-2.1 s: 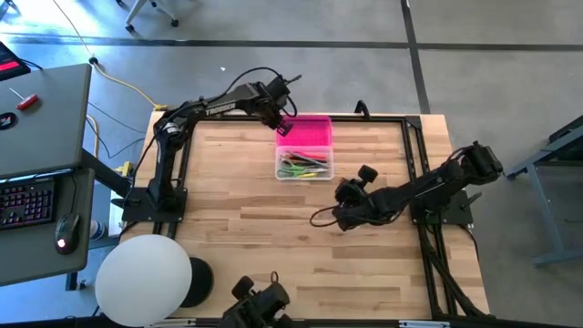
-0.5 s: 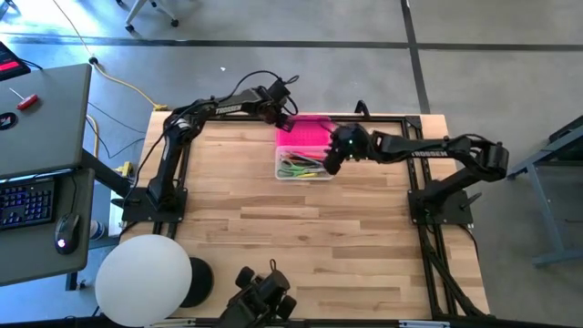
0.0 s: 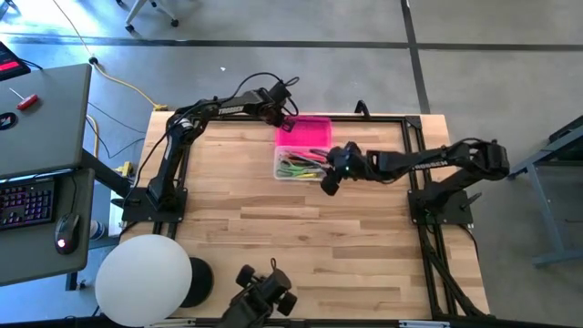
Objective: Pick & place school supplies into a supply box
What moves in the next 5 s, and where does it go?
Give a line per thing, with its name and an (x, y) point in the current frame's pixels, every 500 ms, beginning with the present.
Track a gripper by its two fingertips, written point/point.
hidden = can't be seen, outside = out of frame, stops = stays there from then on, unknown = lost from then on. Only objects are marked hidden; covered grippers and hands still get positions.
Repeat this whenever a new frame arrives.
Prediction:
clear supply box with pink lid: (303, 149) (295, 160) (302, 166) (308, 177) (307, 184) (310, 185) (305, 186) (301, 186) (297, 187) (294, 189) (290, 191)
robot's left gripper: (277, 120)/(279, 121) (284, 124)/(284, 124) (297, 125)/(297, 125) (309, 131)/(309, 131) (313, 136)/(313, 136) (319, 139)/(320, 140) (321, 140)/(322, 142) (318, 140)/(320, 145) (310, 131)/(313, 137) (303, 146)/(305, 153) (290, 157)/(293, 165)
robot's right gripper: (322, 169)/(325, 164) (321, 185)/(324, 181) (348, 167)/(351, 166) (346, 157)/(349, 156) (346, 158)/(348, 158) (346, 164)/(349, 164) (339, 173)/(340, 172) (338, 175)/(338, 175) (319, 180)/(319, 180) (305, 179)/(305, 179) (284, 191)/(284, 191)

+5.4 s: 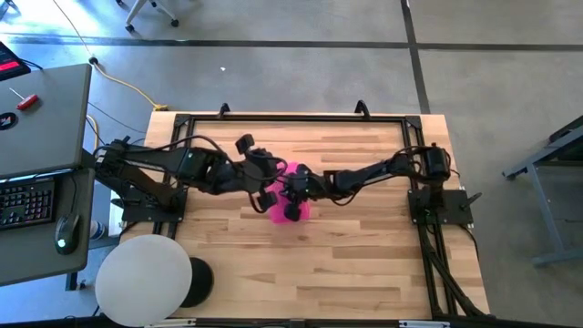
clear supply box with pink lid: (288, 193) (299, 197) (311, 201) (315, 200) (325, 194) (329, 198) stops
robot's left gripper: (280, 162)/(283, 169) (269, 163)/(273, 169) (286, 173)/(288, 178) (303, 167)/(305, 170) (294, 181)/(295, 181) (298, 189)/(298, 189) (300, 197)/(301, 198) (252, 152)/(254, 155) (238, 180)/(238, 184) (225, 178)/(226, 182) (231, 191)/(230, 195)
robot's right gripper: (284, 198)/(284, 198) (305, 204)/(305, 204) (317, 234)/(317, 234) (320, 224)/(320, 224) (344, 203)/(344, 203) (351, 196)/(351, 196) (352, 188)/(352, 188) (372, 169)/(372, 169) (375, 186)/(375, 186) (373, 180)/(373, 180) (375, 171)/(375, 171)

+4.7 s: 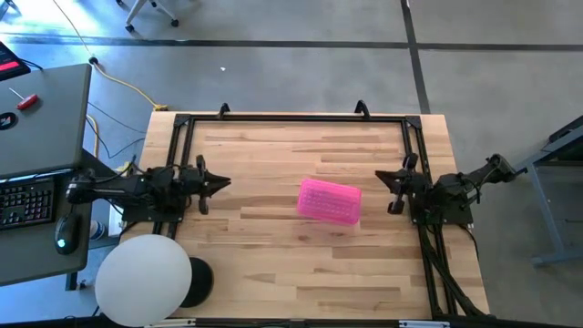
robot's left gripper: (230, 180)/(231, 183) (231, 193)/(230, 197) stops

